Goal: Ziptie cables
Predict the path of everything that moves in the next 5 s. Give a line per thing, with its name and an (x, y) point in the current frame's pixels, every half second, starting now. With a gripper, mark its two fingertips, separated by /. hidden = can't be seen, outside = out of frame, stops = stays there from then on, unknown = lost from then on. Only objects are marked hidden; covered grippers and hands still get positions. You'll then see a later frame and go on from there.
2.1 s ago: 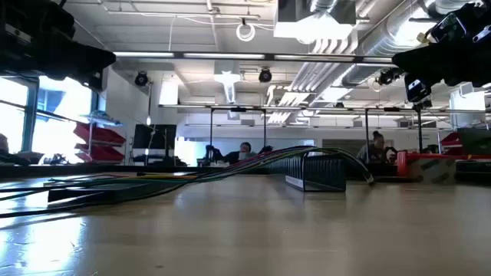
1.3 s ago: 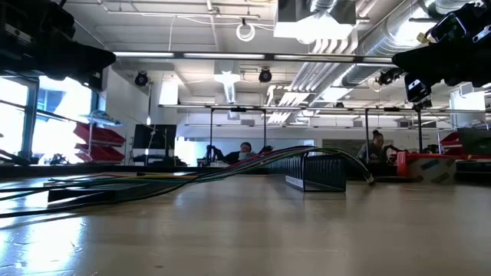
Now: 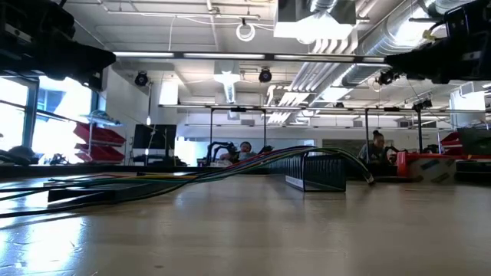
multicolored cable bundle: (201, 177) (201, 177) (201, 177) (201, 177) (200, 174) (195, 156) (190, 139) hidden hidden (196, 211) (229, 216)
flat black duct cover: (119, 188) (119, 188) (119, 188) (119, 188) (121, 188) (129, 187) (138, 187) (146, 187) (153, 187) stops
robot's left gripper: (114, 56)/(114, 56) (113, 55)/(113, 55) (110, 23)/(110, 23) (114, 14)/(114, 14) outside outside outside outside outside outside (141, 1)/(141, 1)
robot's right gripper: (385, 58)/(385, 58) (374, 79)/(374, 79) (392, 100)/(386, 106) (391, 128)/(374, 136) (374, 176)/(358, 172) (365, 184)/(361, 183) (320, 67)/(320, 67) outside outside outside outside/(489, 226)

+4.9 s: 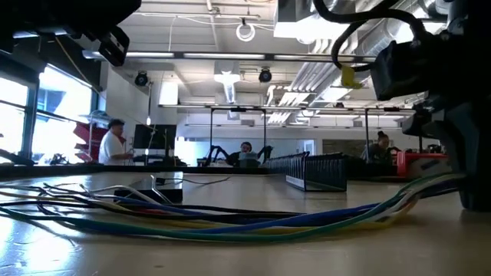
black zip tie: (193, 182) (193, 182) (193, 182) (205, 181) (234, 177) (173, 175) stops
black slotted cable duct: (308, 170) (308, 170) (308, 170) (294, 162) (250, 138) (249, 154) (255, 135) (269, 141) (283, 151) (296, 162) (304, 169)
flat black duct cover: (153, 187) (153, 187) (153, 187) (147, 186) (115, 181) (83, 182) (83, 182) (83, 182) (79, 181) (74, 180) (71, 179)
robot's left gripper: outside (145, 14)/(145, 14) (148, 34)/(148, 34) (150, 29)/(150, 29) (149, 32)/(149, 32) (148, 40)/(148, 40) (132, 97)/(132, 97) (98, 175)/(98, 175) (97, 146)/(97, 146) (118, 133)/(118, 133) (158, 129)/(161, 128)
robot's right gripper: (489, 225)/(489, 225) (390, 158)/(373, 151) (297, 158)/(309, 153) (293, 161)/(294, 161) (258, 131)/(258, 131) (266, 158)/(266, 158) (267, 121)/(267, 121) (283, 131)/(283, 131) (299, 160)/(299, 160) (310, 160)/(311, 156) (274, 107)/(276, 107)

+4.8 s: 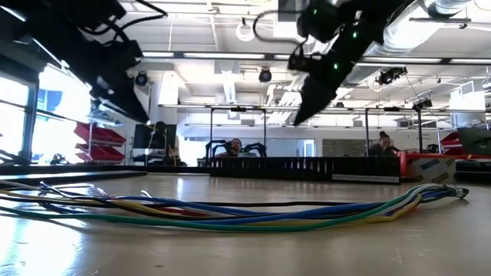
black zip tie: (173, 175) (173, 175) (173, 175) (169, 174) (165, 173) (165, 173) (165, 173) (176, 150) (189, 127) (185, 153) (176, 192)
robot's left gripper: (151, 119)/(152, 118) (147, 149)/(152, 150) (153, 174)/(155, 175) (152, 174)/(152, 174) (160, 140)/(160, 140) (150, 169)/(152, 169) (149, 178)/(149, 178) (156, 145)/(156, 145) (169, 76)/(169, 76) (174, 22)/(174, 22) (188, 86)/(188, 86)
robot's right gripper: (293, 123)/(296, 119) (259, 115)/(261, 115) (257, 124)/(258, 124) (257, 123)/(259, 123) (256, 119)/(258, 120) (251, 113)/(254, 115) (251, 113)/(254, 115) (251, 110)/(254, 112) (256, 93)/(261, 90) (268, 57)/(264, 65) (303, 123)/(277, 128)

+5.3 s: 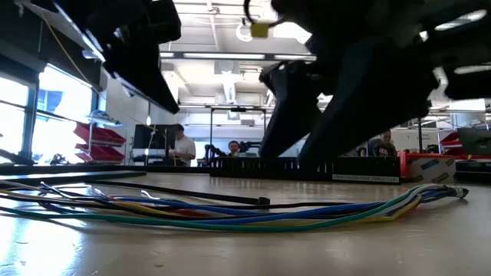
multicolored cable bundle: (229, 212) (229, 212) (229, 212) (229, 212) (229, 212) (229, 212) (229, 212) (229, 212) (229, 212) (226, 212) (215, 212)
black zip tie: (176, 192) (188, 191) (199, 191) (203, 191) (207, 192) (217, 184) (267, 181) (370, 191) (472, 202) (449, 199) (391, 200)
robot's left gripper: (179, 110)/(179, 110) (181, 163)/(181, 163) (208, 196)/(208, 196) (210, 193)/(210, 193) (209, 192)/(209, 192) (219, 174)/(219, 174) (230, 52)/(230, 52) (228, 58)/(228, 58) (228, 60)/(228, 60) (232, 52)/(232, 52) (249, 47)/(249, 40)
robot's right gripper: (299, 168)/(265, 159) (301, 176)/(280, 170) (272, 191)/(268, 189) (281, 174)/(279, 172) (306, 206)/(304, 200) (297, 212)/(298, 211) (347, 107)/(347, 107) outside outside outside outside

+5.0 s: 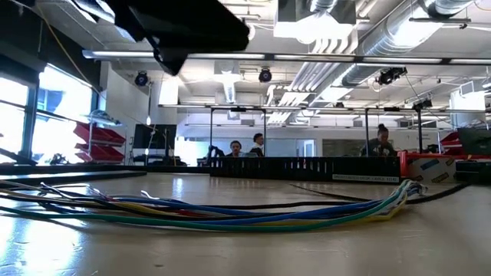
multicolored cable bundle: (215, 212) (204, 212) (199, 210) (208, 204) (200, 197) (183, 194) (183, 193) stops
black zip tie: (391, 200) (361, 205) (318, 208) (298, 206) (280, 199) (261, 192) (250, 192) (240, 193) (233, 192) (227, 190) (215, 191)
robot's left gripper: (249, 47)/(249, 40) (240, 75)/(235, 59) (239, 95)/(236, 84) (201, 95)/(198, 90) (219, 145)/(220, 145) (233, 123)/(234, 124) (258, 158)/(256, 163) (275, 176)/(275, 185) (275, 172)/(277, 194) (267, 163)/(266, 181) (281, 182)/(285, 199)
robot's right gripper: outside outside (466, 182)/(466, 182) (429, 164)/(429, 164) (409, 142)/(409, 142) (336, 172)/(336, 172) (301, 172)/(301, 172) (297, 173)/(297, 173) (296, 157)/(296, 157) (306, 164)/(306, 164) (289, 162)/(289, 162)

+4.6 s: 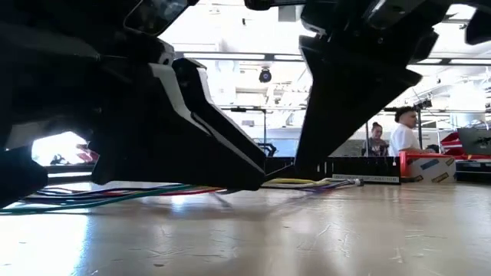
multicolored cable bundle: (183, 190) (182, 190) (181, 188) (180, 186) (180, 183) (178, 183) (193, 180) (201, 180) (197, 182) (193, 184) (192, 185)
black zip tie: (226, 190) (213, 191) (195, 185) (174, 175) (153, 165) (157, 168) (181, 161) (197, 159) (200, 164) (203, 169) (189, 170)
robot's left gripper: (268, 161)/(268, 178) (282, 182)/(285, 196) (261, 180)/(261, 180) (210, 119)/(210, 119) (191, 103)/(191, 103) (207, 103)/(207, 103) (258, 109)/(258, 109) (307, 70)/(307, 70) (305, 91)/(305, 91) (301, 98)/(301, 98) (288, 99)/(288, 99)
robot's right gripper: (302, 163)/(302, 163) (289, 162)/(289, 162) (303, 158)/(301, 148) (306, 126)/(295, 102) (269, 177)/(258, 163) (275, 211)/(258, 200) (250, 197)/(250, 197) (276, 149)/(276, 149) (245, 167)/(245, 167) (260, 159)/(258, 160) (188, 135)/(188, 137)

